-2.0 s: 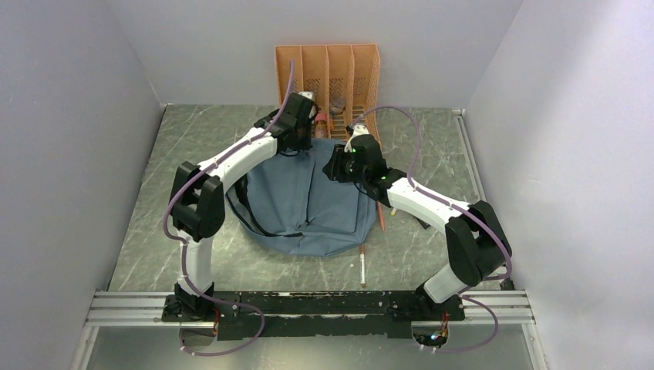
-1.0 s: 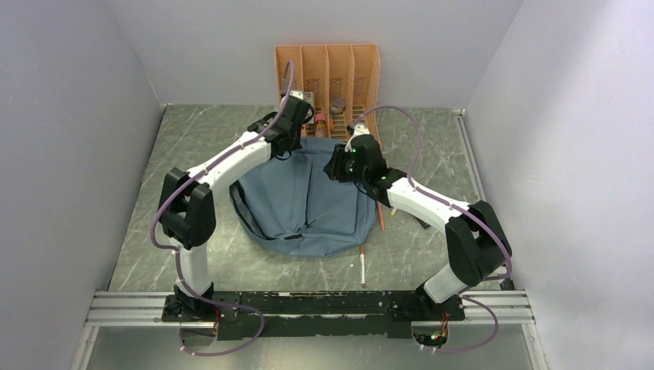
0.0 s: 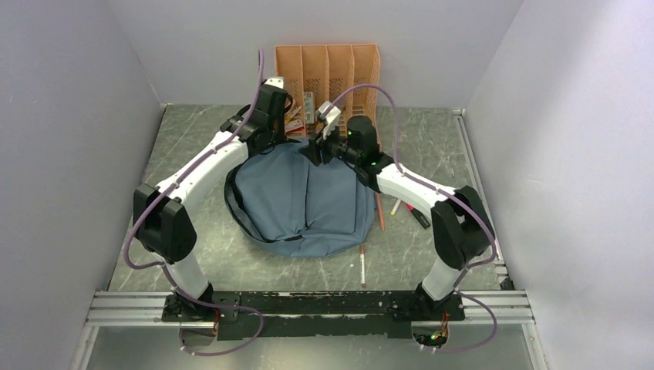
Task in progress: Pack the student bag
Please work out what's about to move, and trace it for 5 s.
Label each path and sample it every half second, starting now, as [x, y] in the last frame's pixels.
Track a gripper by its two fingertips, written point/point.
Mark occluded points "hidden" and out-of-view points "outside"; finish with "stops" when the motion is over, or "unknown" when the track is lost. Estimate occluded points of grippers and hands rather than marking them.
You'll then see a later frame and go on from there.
blue backpack: [301, 198] [301, 198] [301, 198] [302, 197] [302, 191] [299, 196] [298, 198] [297, 199] [299, 199] [300, 193] [303, 180]
robot's left gripper: [275, 129]/[275, 129] [273, 130]/[273, 130] [266, 130]/[266, 130] [246, 143]/[246, 143] [236, 152]/[236, 152] [231, 159]/[231, 159] [233, 163]/[233, 163] [233, 162]/[233, 162] [230, 161]/[230, 161] [232, 151]/[232, 151] [219, 135]/[219, 135]
robot's right gripper: [300, 150]/[308, 141] [285, 153]/[289, 138] [286, 150]/[288, 140] [290, 142]/[290, 141] [301, 129]/[301, 129] [295, 143]/[300, 127] [263, 152]/[262, 131] [254, 166]/[250, 150] [254, 154]/[254, 153] [256, 136]/[256, 135] [280, 107]/[281, 106]

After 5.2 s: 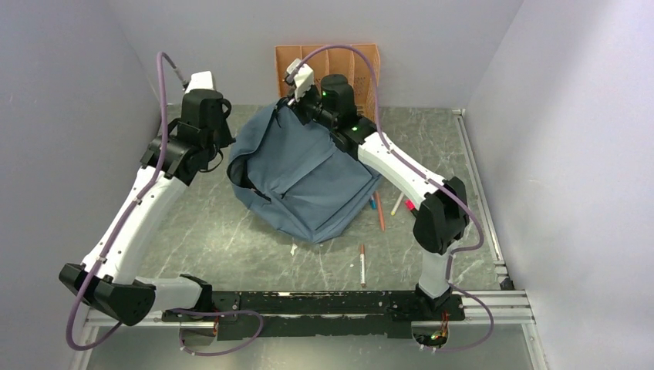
robot's left gripper: [219, 130]/[225, 129] [262, 144]/[281, 142] [278, 143]/[298, 141] [283, 127]/[299, 124] [287, 119]/[287, 119] [278, 128]/[278, 128] [260, 136]/[260, 136] [248, 141]/[248, 141] [254, 154]/[254, 154] [265, 131]/[265, 131] [274, 122]/[274, 122]
robot's right gripper: [287, 100]/[287, 100] [293, 103]/[293, 103] [292, 105]/[293, 105] [293, 106]/[293, 106] [293, 107]/[293, 107] [298, 106]/[298, 106] [304, 105]/[304, 105] [301, 109]/[301, 109] [293, 130]/[300, 117] [274, 158]/[277, 141] [277, 169]/[282, 155]

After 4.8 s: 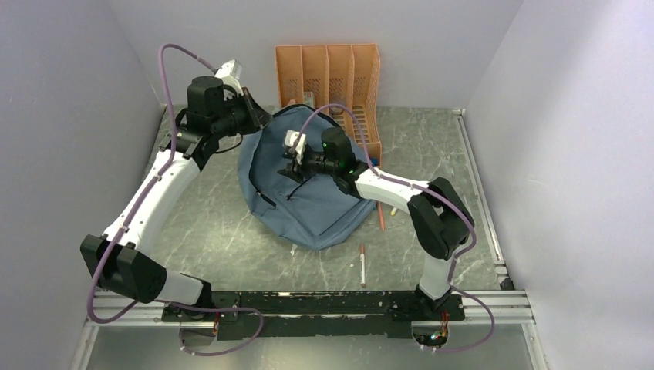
robot's left gripper: [273, 117]/[273, 117] [275, 132]/[275, 132] [275, 123]/[275, 123] [275, 124]/[275, 124] [273, 125]/[273, 125] [272, 125]/[272, 125] [268, 134]/[268, 134] [268, 138]/[268, 138] [267, 139]/[267, 139] [262, 140]/[262, 140] [258, 144]/[258, 144]
robot's right gripper: [278, 171]/[282, 157] [256, 172]/[264, 159] [249, 175]/[266, 164] [261, 162]/[262, 162] [262, 160]/[262, 160] [252, 180]/[261, 171] [293, 133]/[304, 115] [277, 120]/[276, 96] [275, 122]/[274, 114] [282, 113]/[282, 112] [309, 95]/[309, 95]

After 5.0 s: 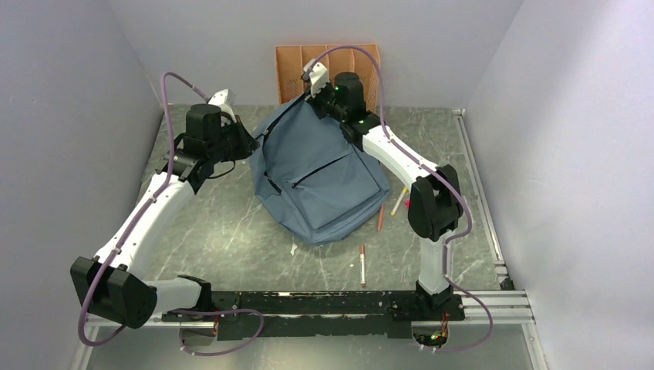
blue backpack: [318, 171] [318, 171] [319, 172] [318, 173] [318, 173] [318, 173] [319, 173] [318, 164] [316, 153] [313, 150] [312, 148]
robot's left gripper: [258, 143]/[258, 143] [260, 158]/[260, 158] [264, 169]/[264, 169] [265, 173]/[265, 173] [265, 173]/[265, 173] [266, 172]/[266, 172] [266, 170]/[266, 170] [265, 163]/[265, 163] [267, 158]/[267, 158] [268, 144]/[282, 144] [284, 136]/[295, 136]
robot's right gripper: [307, 96]/[307, 96] [316, 96]/[316, 96] [313, 110]/[320, 102] [283, 138]/[279, 118] [266, 162]/[256, 145] [265, 151]/[261, 145] [264, 142]/[264, 142] [267, 131]/[267, 131] [286, 94]/[286, 94] stops

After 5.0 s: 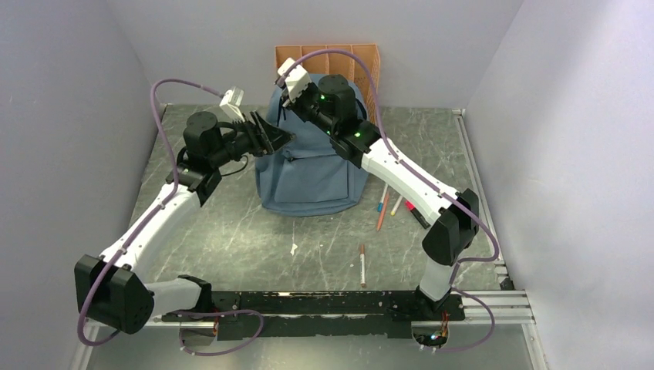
robot's left gripper: [285, 136]/[295, 136] [287, 136]/[300, 135] [287, 132]/[301, 130] [290, 124]/[301, 123] [293, 118]/[295, 118] [294, 119]/[294, 119] [284, 137]/[284, 137] [276, 158]/[276, 158] [275, 171]/[275, 171] [258, 187]/[281, 185] [270, 187]/[276, 186]

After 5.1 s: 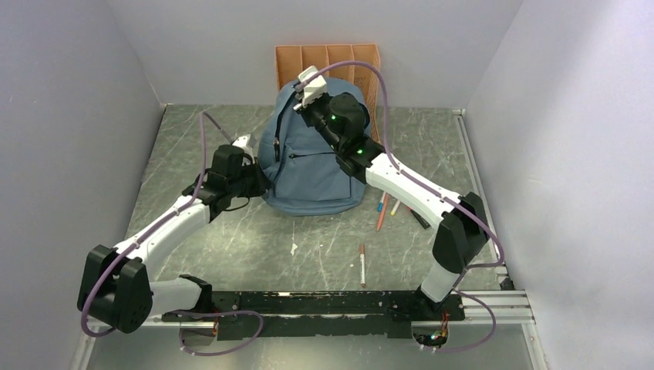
blue backpack: [315, 149] [281, 142] [261, 162] [253, 192] [253, 205] [253, 211] stops
robot's left gripper: [272, 184]/[272, 184] [225, 157]/[225, 157] [197, 114]/[197, 114] [240, 134]/[240, 134] [237, 158]/[237, 158] [224, 161]/[239, 162] [227, 148]/[247, 147] [255, 167]/[269, 169] [258, 171]/[268, 171] [263, 172]/[263, 172] [253, 176]/[260, 177]
robot's right gripper: [298, 92]/[299, 92] [304, 80]/[305, 80] [292, 139]/[292, 139] [301, 194]/[301, 194] [307, 205]/[308, 204] [309, 203]/[322, 199] [308, 190]/[326, 185] [293, 181]/[302, 177] [286, 192]/[294, 190] stops

